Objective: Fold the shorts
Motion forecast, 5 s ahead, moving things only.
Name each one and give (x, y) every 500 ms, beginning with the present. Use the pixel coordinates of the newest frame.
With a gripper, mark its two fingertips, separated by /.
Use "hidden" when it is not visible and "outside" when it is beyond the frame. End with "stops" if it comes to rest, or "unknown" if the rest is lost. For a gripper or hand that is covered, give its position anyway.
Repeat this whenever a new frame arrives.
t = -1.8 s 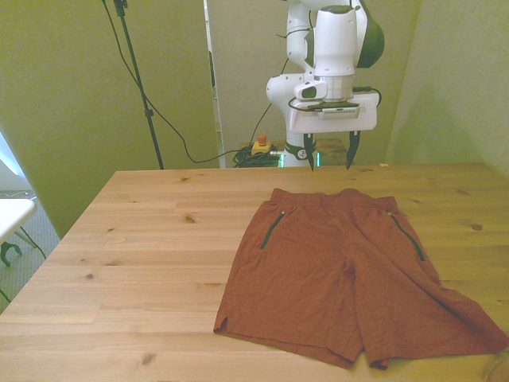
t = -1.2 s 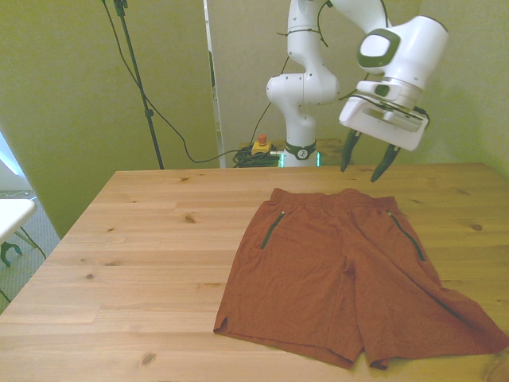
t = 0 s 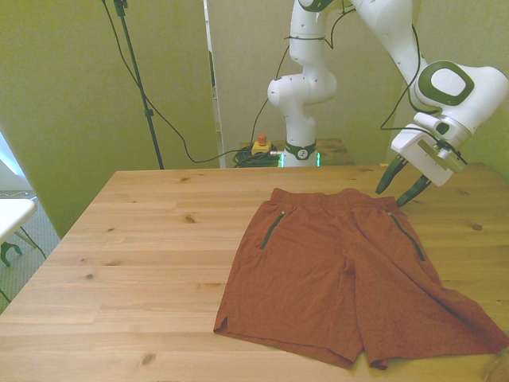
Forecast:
rust-orange shorts: (344, 282) (344, 282) (344, 280) (344, 278) (346, 273) (348, 268) (340, 266) (323, 264) (314, 263) stops
gripper: (380, 191)/(398, 203) (377, 192)/(394, 204) (376, 196)/(386, 203) (374, 197)/(375, 198) (372, 187)/(372, 187) (375, 169)/(375, 169) (332, 162)/(332, 162) (287, 152)/(287, 152) (265, 182)/(265, 182) (257, 167)/(269, 169) (318, 178)/(340, 187)

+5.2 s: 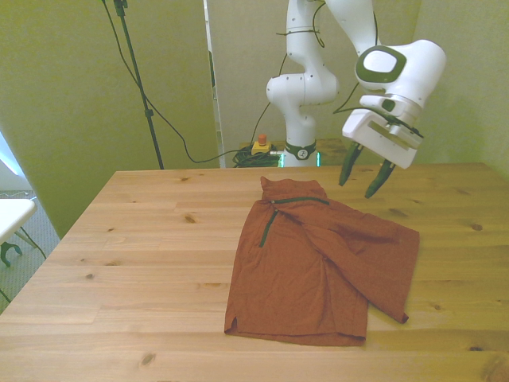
rust-orange shorts: (313, 263) (313, 263) (313, 263) (313, 263) (313, 263) (313, 263) (313, 263) (313, 263) (313, 263) (311, 264) (303, 267)
gripper: (346, 184)/(369, 195) (380, 204)/(400, 213) (378, 213)/(399, 222) (370, 221)/(393, 232) (372, 227)/(395, 238) (380, 234)/(404, 244) (386, 238)/(411, 247) (394, 241)/(412, 246) (402, 244)/(408, 246) (398, 242)/(398, 242) (342, 226)/(342, 226)

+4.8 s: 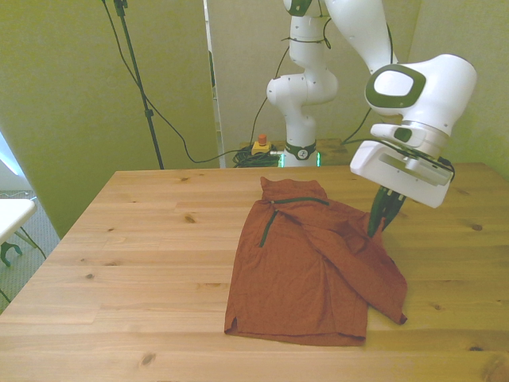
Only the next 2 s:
rust-orange shorts: (307, 266) (297, 268) (294, 271) (292, 271) (290, 272)
gripper: (373, 233)/(373, 234) (308, 231)/(308, 231) (283, 254)/(283, 254) (230, 271)/(230, 271) (207, 270)/(217, 276)

